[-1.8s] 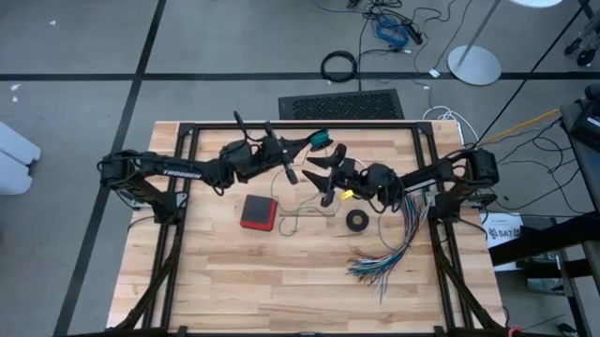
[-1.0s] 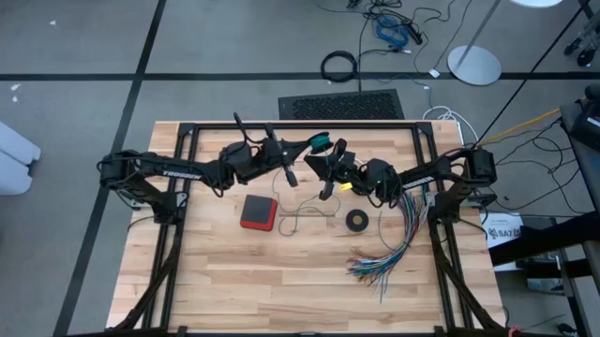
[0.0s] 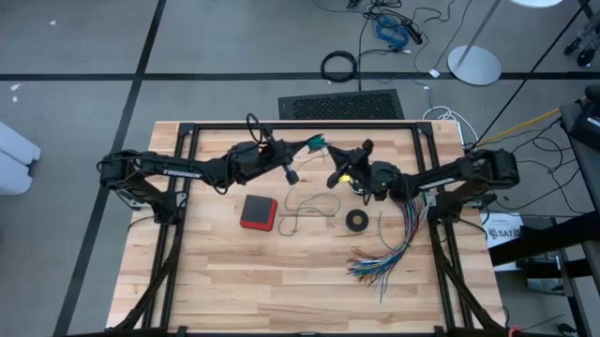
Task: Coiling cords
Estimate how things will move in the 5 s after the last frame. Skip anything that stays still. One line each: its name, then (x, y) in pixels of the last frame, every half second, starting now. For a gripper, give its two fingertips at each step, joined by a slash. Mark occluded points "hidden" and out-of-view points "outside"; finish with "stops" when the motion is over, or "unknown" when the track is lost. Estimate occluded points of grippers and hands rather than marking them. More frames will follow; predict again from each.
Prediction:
green wire spool: (316, 143) (315, 141) (313, 138) (311, 137) (304, 140) (302, 121) (305, 117) (310, 125) (314, 134) (317, 141) (318, 145)
thin green wire: (307, 198) (309, 196) (310, 195) (311, 193) (312, 188) (310, 185) (311, 186) (312, 189) (311, 192) stops
robot's left gripper: (306, 141)/(306, 141) (300, 132)/(300, 132) (300, 126)/(300, 126) (301, 137)/(301, 137) (295, 136)/(295, 136) (290, 117)/(290, 117) (295, 116)/(295, 116) (298, 123)/(298, 123) (304, 133)/(304, 133) (307, 139)/(307, 139) (309, 143)/(309, 143)
robot's right gripper: (329, 146)/(329, 146) (321, 158)/(321, 158) (316, 169)/(316, 169) (331, 155)/(331, 155) (342, 140)/(342, 140) (325, 169)/(325, 169) (324, 182)/(324, 182) (330, 186)/(336, 174) (330, 162)/(336, 153) (326, 162)/(330, 152) (315, 161)/(319, 151)

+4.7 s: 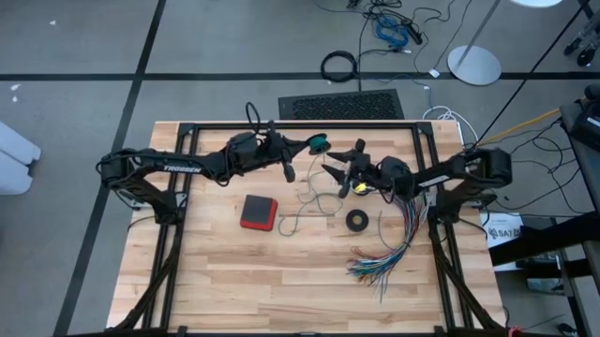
green wire spool: (318, 144) (319, 145) (318, 145) (312, 143) (307, 134) (306, 138) (302, 135) (301, 126) (307, 126) (310, 134) (314, 146)
robot's left gripper: (308, 141)/(308, 141) (309, 144)/(309, 144) (309, 144)/(309, 144) (300, 140)/(300, 140) (298, 130)/(298, 130) (301, 137)/(301, 137) (291, 133)/(291, 133) (291, 121)/(291, 121) (298, 125)/(298, 125) (300, 132)/(300, 132) (305, 146)/(305, 146)
robot's right gripper: (322, 163)/(326, 153) (315, 160)/(318, 152) (318, 155)/(318, 155) (324, 148)/(324, 148) (308, 168)/(308, 168) (326, 150)/(326, 150) (328, 143)/(328, 143) (314, 178)/(314, 178) (320, 181)/(321, 179) (327, 183)/(333, 172) (325, 163)/(332, 155)

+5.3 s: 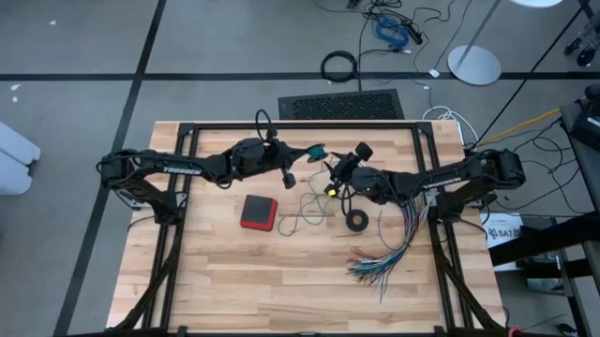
green wire spool: (317, 153) (314, 150) (312, 150) (310, 150) (308, 151) (305, 136) (304, 128) (308, 131) (311, 133) (314, 138) (314, 141)
robot's left gripper: (307, 150)/(307, 150) (304, 146)/(304, 146) (300, 140)/(300, 140) (305, 137)/(305, 137) (299, 148)/(299, 148) (290, 135)/(290, 135) (298, 126)/(298, 126) (299, 128)/(299, 128) (301, 131)/(301, 131) (305, 138)/(305, 138) (305, 140)/(305, 140)
robot's right gripper: (325, 161)/(331, 153) (326, 158)/(326, 158) (315, 168)/(315, 168) (322, 168)/(322, 168) (334, 153)/(334, 153) (318, 170)/(318, 170) (325, 177)/(325, 177) (330, 185)/(334, 176) (325, 173)/(332, 160) (319, 158)/(325, 147) (316, 154)/(321, 146)

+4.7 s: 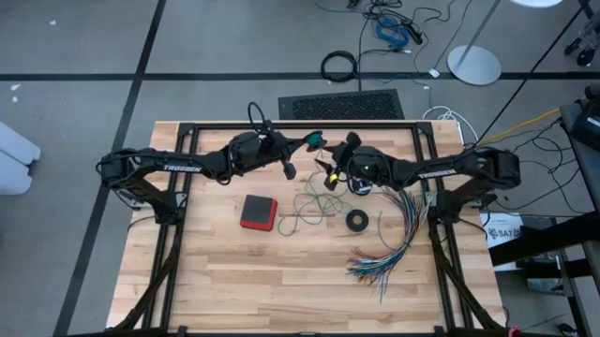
green wire spool: (315, 140) (314, 141) (313, 142) (308, 136) (309, 138) (310, 142) (306, 139) (306, 133) (307, 128) (309, 130) (311, 132)
robot's left gripper: (305, 139)/(305, 139) (305, 140)/(305, 140) (304, 141)/(304, 141) (298, 134)/(298, 134) (300, 132)/(300, 132) (300, 141)/(300, 141) (296, 137)/(296, 137) (296, 128)/(296, 128) (298, 127)/(298, 127) (299, 129)/(299, 129) (301, 131)/(301, 131)
robot's right gripper: (315, 159)/(321, 148) (318, 151)/(323, 144) (320, 146)/(321, 146) (320, 150)/(320, 150) (315, 166)/(315, 166) (332, 145)/(332, 145) (323, 151)/(323, 151) (315, 174)/(315, 174) (326, 174)/(329, 170) (326, 193)/(330, 182) (331, 171)/(338, 159)

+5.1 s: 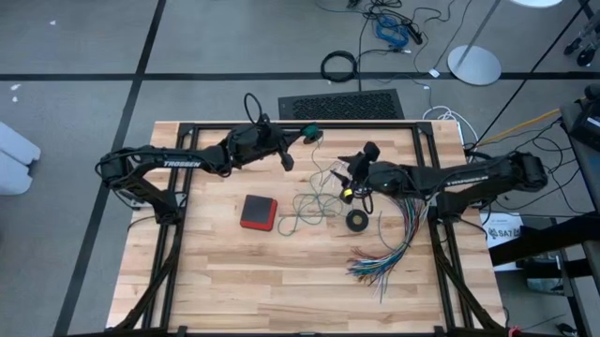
robot's right gripper: (331, 170)/(338, 159) (347, 205)/(350, 193) (348, 177)/(354, 165) (328, 155)/(334, 144) (323, 151)/(327, 144) (326, 144)/(327, 142) (327, 140)/(327, 140) (319, 163)/(319, 163) (322, 160)/(322, 160) (338, 139)/(338, 139) (323, 153)/(323, 153)

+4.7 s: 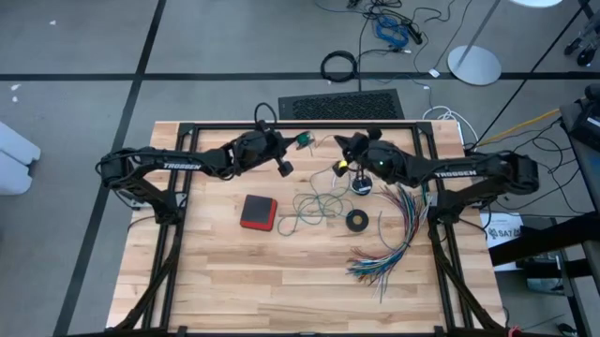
robot's right gripper: (335, 137)/(335, 137) (323, 164)/(323, 164) (335, 168)/(336, 165) (326, 164)/(332, 153) (316, 156)/(322, 146) (319, 149)/(321, 146) (325, 140)/(325, 140) (311, 158)/(311, 158) (319, 164)/(319, 164) (333, 143)/(333, 143) (319, 155)/(319, 155)

